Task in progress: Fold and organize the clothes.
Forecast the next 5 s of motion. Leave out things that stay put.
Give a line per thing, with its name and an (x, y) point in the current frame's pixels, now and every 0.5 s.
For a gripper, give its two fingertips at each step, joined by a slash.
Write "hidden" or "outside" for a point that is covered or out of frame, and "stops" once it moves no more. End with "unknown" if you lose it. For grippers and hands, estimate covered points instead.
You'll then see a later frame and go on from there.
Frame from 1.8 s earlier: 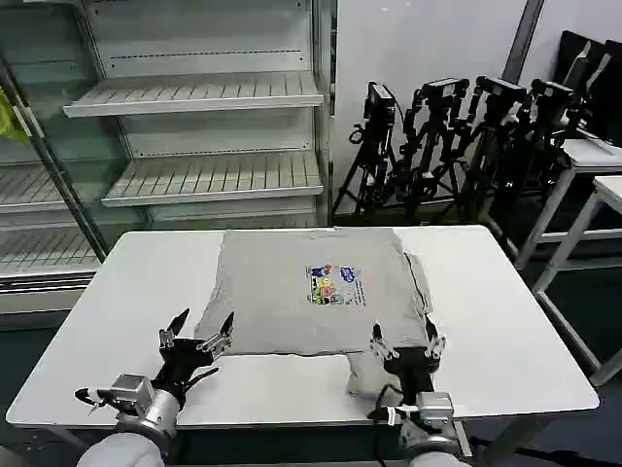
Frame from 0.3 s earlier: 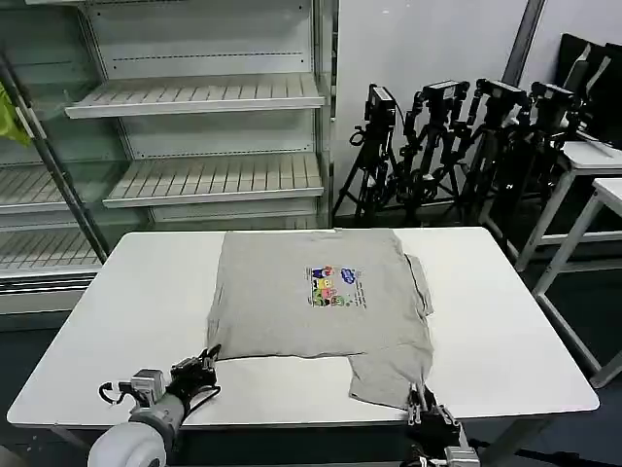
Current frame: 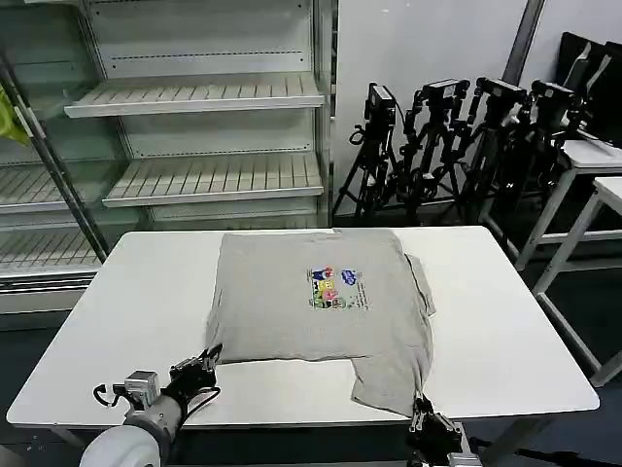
grey printed T-shirt: (325, 306) (328, 312) (330, 298) (323, 289) (317, 282) (317, 281) (318, 281) (319, 282) (320, 285) (323, 290) (330, 307)
robot's left gripper: (220, 345)/(222, 345) (215, 333)/(217, 333) (216, 314)/(218, 314) (219, 290)/(221, 290) (219, 290)/(221, 290) (206, 292)/(238, 295) (204, 304)/(236, 306) (222, 315)/(224, 315) (223, 322)/(225, 322) (226, 326)/(228, 326) (225, 347)/(227, 347)
robot's right gripper: (416, 398)/(416, 398) (442, 372)/(442, 372) (456, 320)/(456, 320) (439, 281)/(439, 281) (410, 265)/(410, 265) (382, 274)/(413, 269) (390, 279)/(422, 275) (402, 300)/(434, 297) (415, 306)/(415, 306) (420, 312)/(420, 312) (434, 328)/(434, 328)

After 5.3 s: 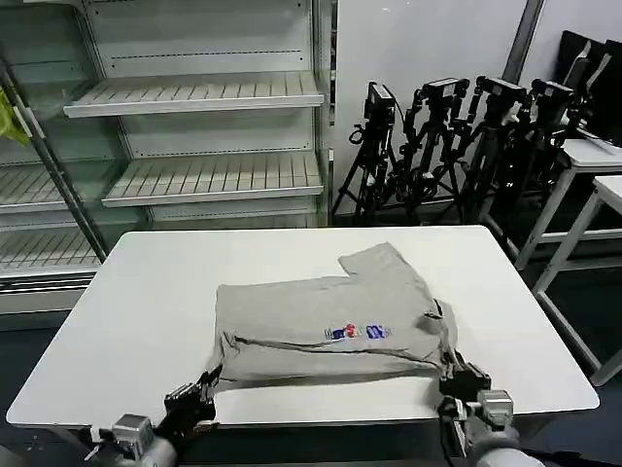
grey printed T-shirt: (336, 323) (336, 335) (336, 335) (336, 335) (336, 335) (336, 335) (335, 335) (336, 333) (339, 330) (340, 339) (341, 355)
robot's left gripper: (217, 369)/(220, 370) (190, 367)/(228, 372) (185, 332)/(222, 335) (204, 294)/(237, 295) (213, 283)/(243, 283) (224, 290)/(226, 290) (232, 297)/(234, 297) (232, 289)/(234, 289) (228, 284)/(229, 284) (225, 298)/(227, 298) (215, 323)/(246, 329)
robot's right gripper: (441, 346)/(453, 345) (443, 344)/(484, 341) (444, 301)/(484, 298) (414, 261)/(447, 259) (398, 246)/(427, 243) (400, 252)/(400, 252) (395, 258)/(395, 258) (402, 245)/(402, 245) (418, 233)/(418, 233) (446, 255)/(446, 255) (427, 305)/(464, 302)

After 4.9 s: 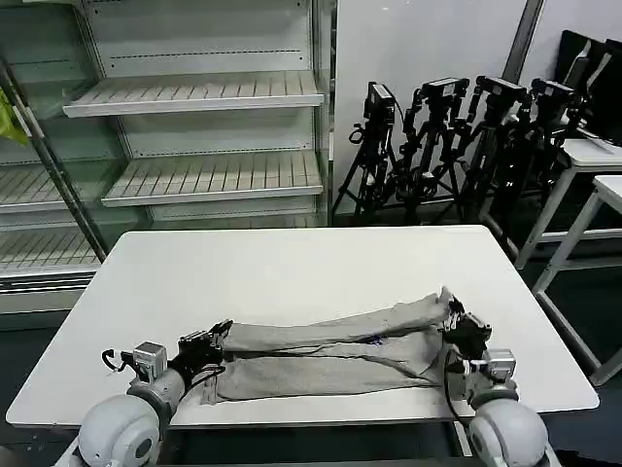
grey printed T-shirt: (341, 354) (341, 357) (341, 357) (341, 357) (341, 357) (288, 353) (258, 351) (292, 348) (306, 350) stops
robot's left gripper: (230, 323)/(232, 323) (208, 329)/(241, 334) (205, 351)/(238, 346) (232, 360)/(233, 359) (232, 355)/(234, 354) (170, 336)/(171, 335) (160, 316)/(161, 315) (267, 308)/(268, 307) (325, 321)/(339, 300) (331, 315)/(348, 297) (266, 322)/(287, 308)
robot's right gripper: (444, 294)/(451, 294) (434, 320)/(472, 318) (441, 336)/(481, 336) (447, 341)/(489, 342) (449, 339)/(491, 342) (449, 335)/(492, 338) (448, 340)/(490, 343) (450, 348)/(492, 351) (450, 347)/(492, 350) (446, 344)/(488, 347) (438, 342)/(479, 344)

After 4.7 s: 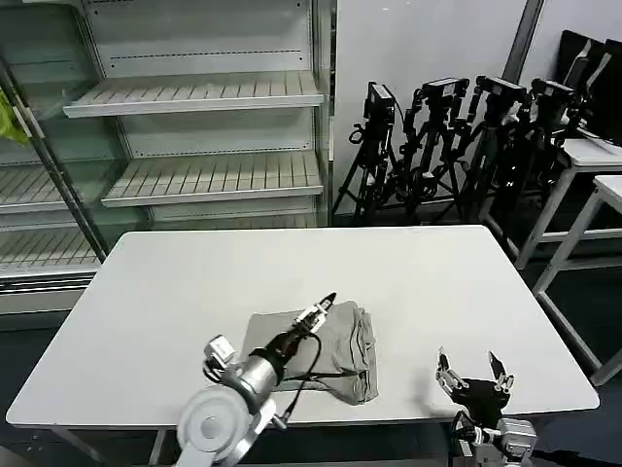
grey printed T-shirt: (308, 351) (308, 351) (308, 351) (308, 351) (313, 351) (286, 345) (252, 336) (137, 294) (155, 308) (228, 312) (289, 307)
robot's left gripper: (314, 311)/(333, 294) (240, 333)/(263, 321) (237, 349)/(259, 339) (259, 344)/(281, 335) (277, 344)/(278, 344) (277, 344)/(278, 344) (232, 327)/(234, 326) (107, 264)/(109, 263) (185, 304)/(187, 304) (286, 302)/(288, 303) (325, 290)/(354, 294)
robot's right gripper: (443, 343)/(484, 346) (435, 342)/(476, 344) (437, 343)/(479, 344) (445, 345)/(487, 346) (451, 345)/(495, 347) (453, 346)/(498, 348) (450, 340)/(495, 342) (428, 328)/(470, 328) (422, 325)/(464, 324) (428, 331)/(470, 331) (430, 331)/(473, 331)

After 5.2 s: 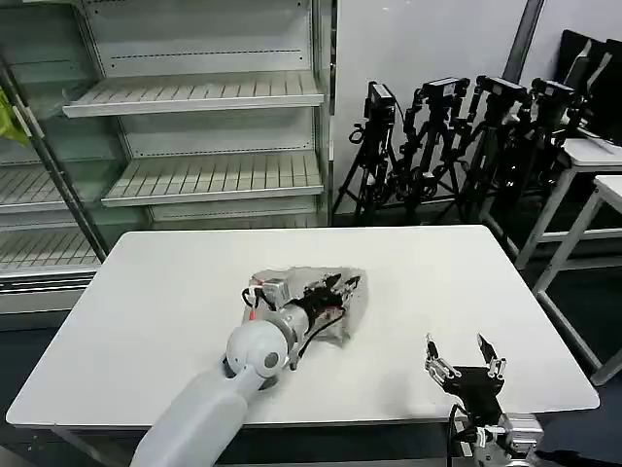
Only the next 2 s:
robot's left gripper: (335, 277)/(365, 279) (290, 253)/(318, 250) (204, 283)/(240, 284) (177, 306)/(218, 308) (172, 313)/(216, 315)
robot's right gripper: (430, 330)/(473, 329) (428, 318)/(472, 317) (428, 313)/(472, 311) (422, 312)/(467, 309) (421, 313)/(466, 309)

